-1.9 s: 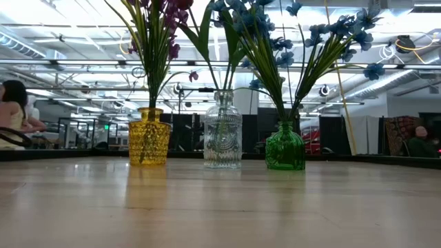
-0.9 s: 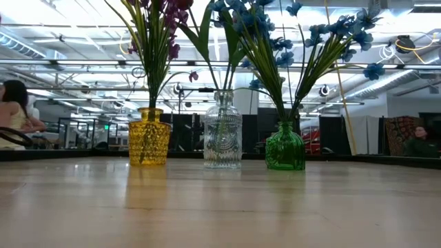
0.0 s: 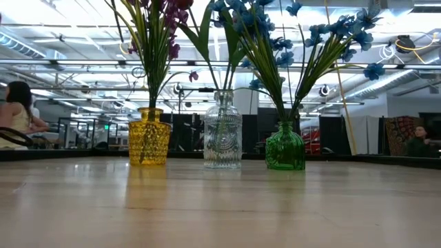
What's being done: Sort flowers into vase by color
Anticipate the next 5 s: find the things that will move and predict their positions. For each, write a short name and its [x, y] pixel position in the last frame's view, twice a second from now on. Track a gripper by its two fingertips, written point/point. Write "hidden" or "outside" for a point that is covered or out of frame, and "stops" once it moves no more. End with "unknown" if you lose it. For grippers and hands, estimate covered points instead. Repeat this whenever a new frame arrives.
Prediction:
purple flower bunch: [117, 15] [117, 21] [122, 26] [124, 34] [125, 41] [125, 46] [123, 47] [120, 47] [117, 47] [114, 48] [111, 48]
robot's left gripper: outside outside outside outside [127, 15]/[127, 13] [134, 29]/[135, 28] [132, 24]/[133, 15] [125, 24]/[124, 15] [121, 24]/[122, 8] [106, 25]/[97, 7] [97, 26]/outside

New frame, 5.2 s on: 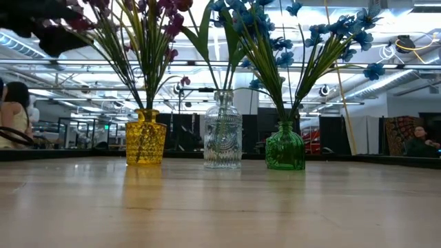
robot's left gripper: [94, 38]/[75, 12] [76, 36]/[53, 15] [85, 48]/[70, 33] [93, 29]/[85, 14] [89, 65]/[79, 52] [91, 66]/[82, 56] [96, 67]/[96, 67] [104, 63]/[104, 63] [109, 70]/[109, 69] [112, 73]/[112, 73] [111, 68]/[111, 68]
robot's right gripper: outside outside outside outside outside outside outside outside outside outside [392, 20]/[392, 20]

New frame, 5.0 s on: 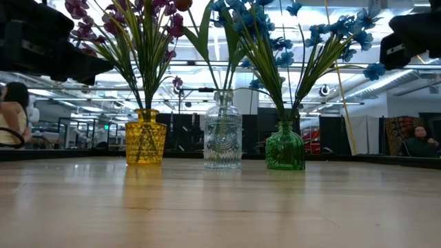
robot's right gripper: [392, 20]/[392, 20] [383, 32]/[383, 32] [360, 47]/[360, 47] [359, 56]/[359, 56] [357, 59]/[357, 59] stops

